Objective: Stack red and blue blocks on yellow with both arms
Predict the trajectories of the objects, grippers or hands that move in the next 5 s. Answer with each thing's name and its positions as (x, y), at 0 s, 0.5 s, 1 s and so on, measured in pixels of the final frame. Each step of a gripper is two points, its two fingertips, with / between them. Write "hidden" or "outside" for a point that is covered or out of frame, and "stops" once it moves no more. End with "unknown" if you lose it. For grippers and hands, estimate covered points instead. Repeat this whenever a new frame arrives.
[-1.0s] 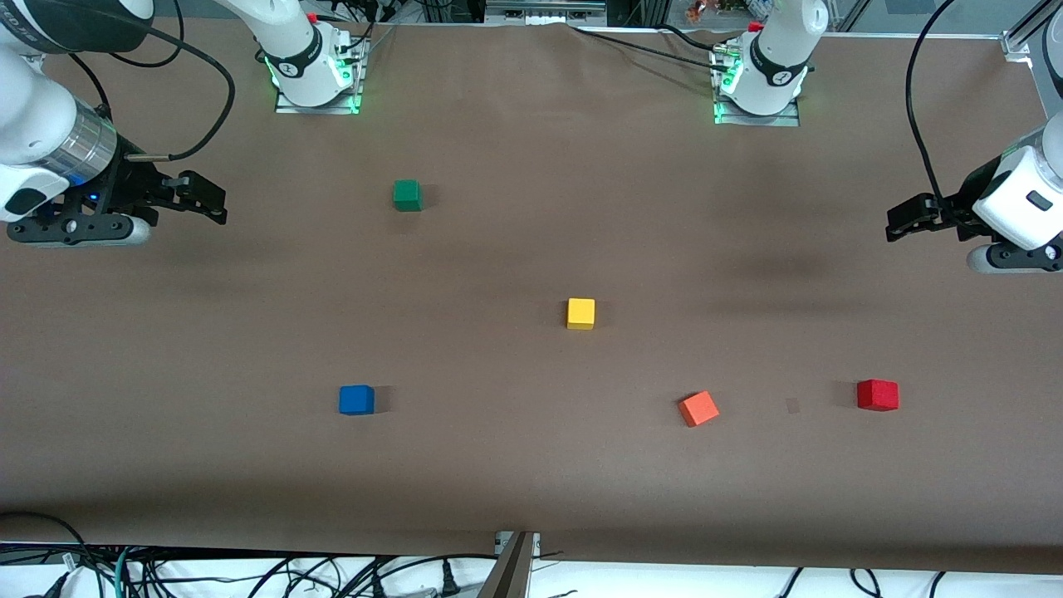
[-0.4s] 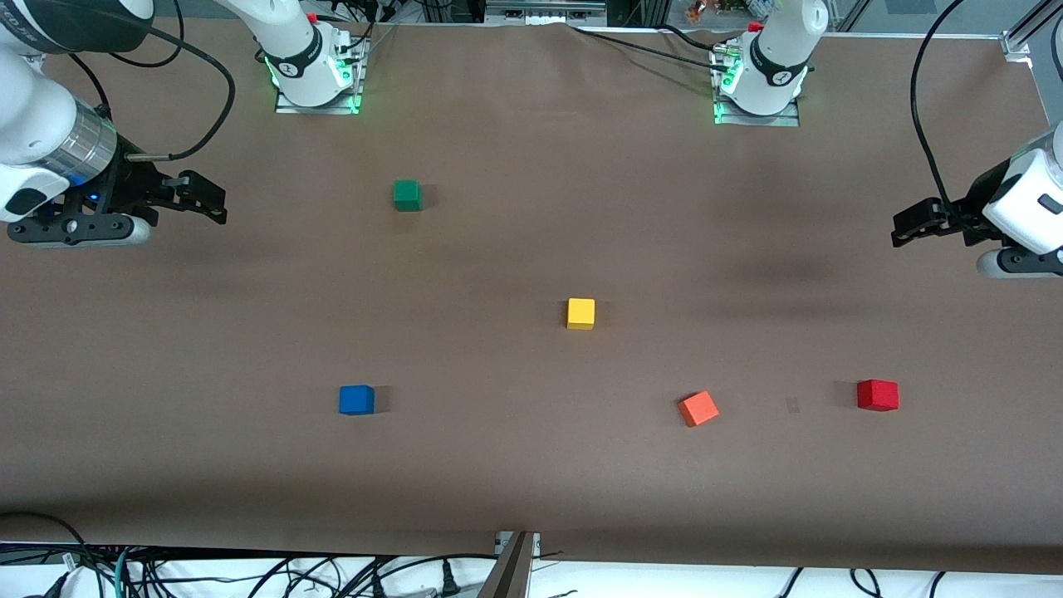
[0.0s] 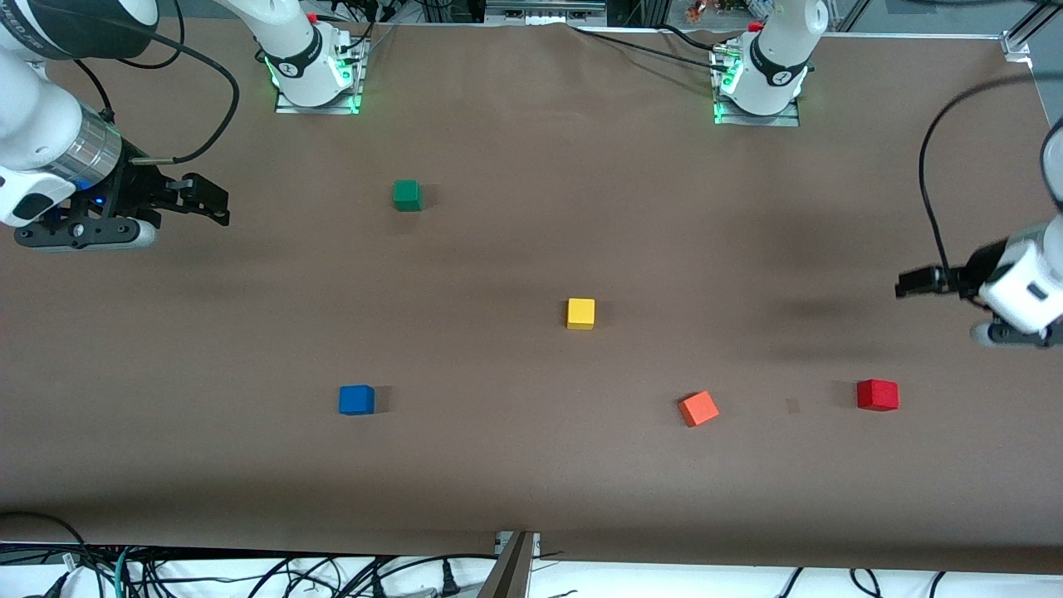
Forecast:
red block: (877, 395) (877, 395) (877, 395) (860, 393) (804, 387) (749, 381) hidden (601, 311) (600, 312) (585, 307) (585, 307)
blue block: (355, 399) (355, 399) (355, 399) (355, 399) (355, 399) (355, 399) (352, 396) (331, 376) (306, 348) (319, 341) (342, 342)
robot's left gripper: (900, 287)/(959, 288) (871, 344)/(921, 347) (876, 375)/(923, 381) (861, 382)/(906, 389) (864, 392)/(892, 396) (796, 399)/(823, 405) (641, 338)/(669, 345) (583, 304)/(610, 310) (583, 305)/(609, 311) (571, 303)/(597, 309) (572, 301)/(598, 308)
robot's right gripper: (161, 223)/(223, 220) (201, 254)/(261, 249) (273, 340)/(325, 331) (314, 384)/(360, 375) (325, 399)/(370, 390) (336, 404)/(370, 396) (337, 400)/(364, 395) (314, 380)/(343, 374) (288, 348)/(320, 341) (308, 342)/(340, 335) (325, 343)/(357, 338)

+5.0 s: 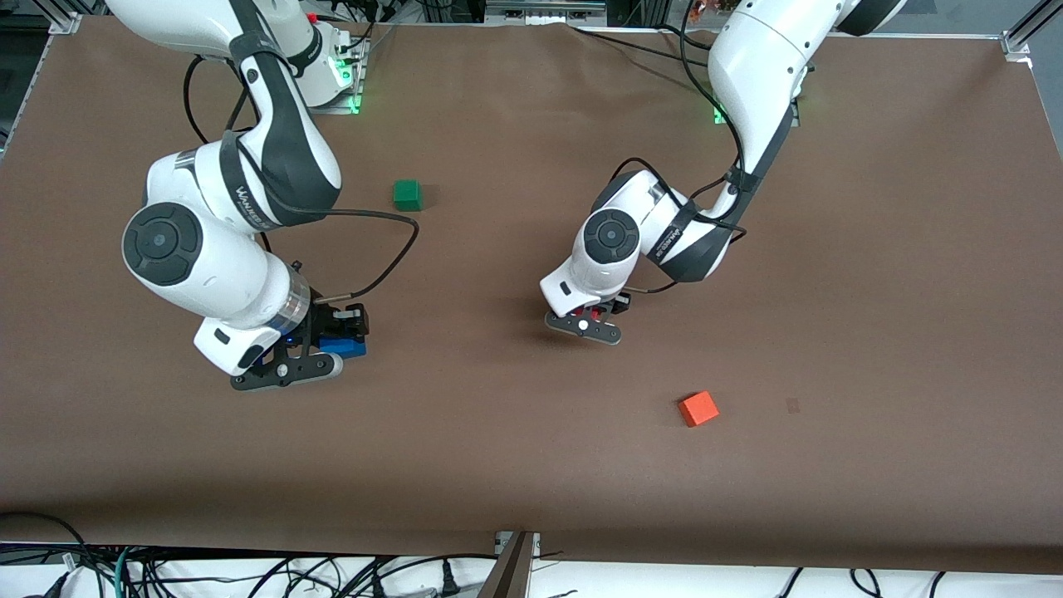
blue block: (342, 342) (360, 341) (422, 333) (522, 309) (579, 295) (588, 294) stops
robot's left gripper: (572, 301)/(598, 308) (566, 299)/(610, 307) (654, 327)/(713, 325) (819, 342)/(884, 340) (906, 290)/(974, 287) (908, 264)/(974, 259) stops
robot's right gripper: (325, 343)/(357, 338) (337, 345)/(370, 341) (410, 331)/(441, 332) (516, 304)/(544, 313) (569, 291)/(595, 301) (573, 290)/(600, 298) (573, 296)/(600, 304) (571, 295)/(603, 304) (558, 292)/(603, 305) (494, 305)/(542, 327) (327, 308)/(383, 323)

